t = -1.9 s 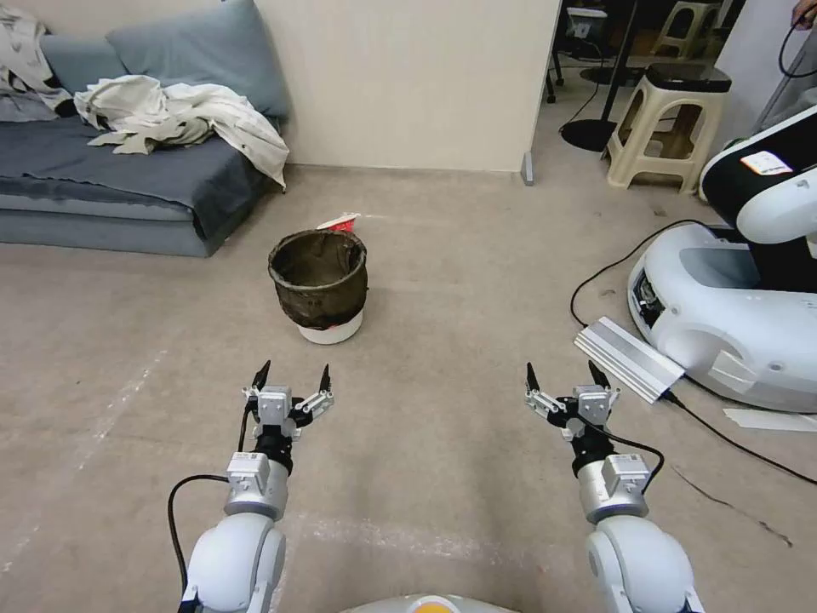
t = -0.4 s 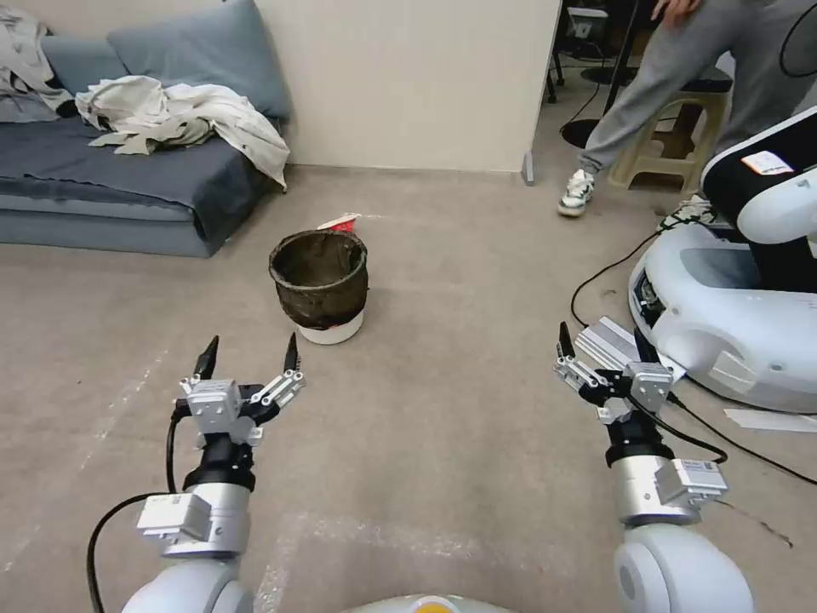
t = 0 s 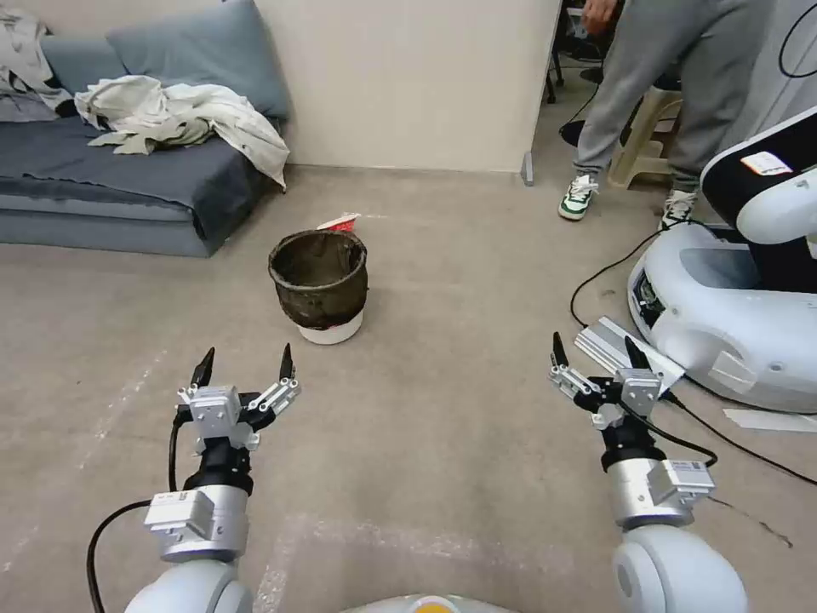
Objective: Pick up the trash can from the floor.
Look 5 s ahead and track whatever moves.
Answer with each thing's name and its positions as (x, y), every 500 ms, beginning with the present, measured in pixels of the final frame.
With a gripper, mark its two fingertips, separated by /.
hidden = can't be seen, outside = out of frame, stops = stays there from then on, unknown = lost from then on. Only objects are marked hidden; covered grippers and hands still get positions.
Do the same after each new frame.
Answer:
white trash can with dark liner: (320, 285) (320, 285) (348, 282) (373, 280) (378, 290) (376, 312) (373, 339) (371, 366) (370, 373) stops
robot's left gripper: (215, 349)/(291, 344) (216, 349)/(292, 345) (219, 349)/(295, 346) (221, 349)/(296, 346) (218, 349)/(294, 345) (218, 349)/(294, 344) (220, 350)/(294, 346) (218, 349)/(291, 344) (228, 348)/(293, 344) (250, 344)/(307, 342) (279, 348)/(332, 348)
robot's right gripper: (627, 333)/(557, 329) (628, 334)/(558, 330) (628, 334)/(557, 330) (623, 339)/(553, 335) (622, 342)/(552, 338) (623, 342)/(553, 338) (622, 343)/(552, 340) (619, 345)/(550, 342) (616, 351)/(548, 347) (595, 362)/(533, 358) (588, 367)/(525, 364)

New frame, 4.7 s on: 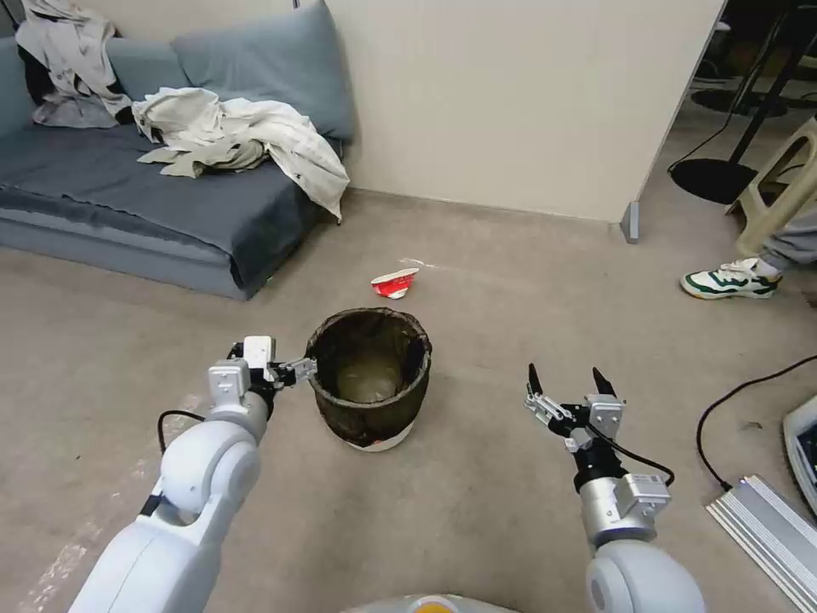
white trash can with dark liner: (370, 377) (370, 377) (370, 377) (370, 377) (370, 377) (373, 378) (375, 378) (373, 372) (371, 366) (378, 355) (380, 356)
robot's left gripper: (259, 349)/(315, 348) (291, 350)/(343, 351) (297, 345)/(346, 340) (288, 345)/(336, 338) (291, 354)/(337, 348) (303, 364)/(328, 361) (316, 365)/(319, 364) (317, 361)/(320, 361) (316, 345)/(319, 344) (315, 323)/(317, 323) (316, 323)/(318, 323)

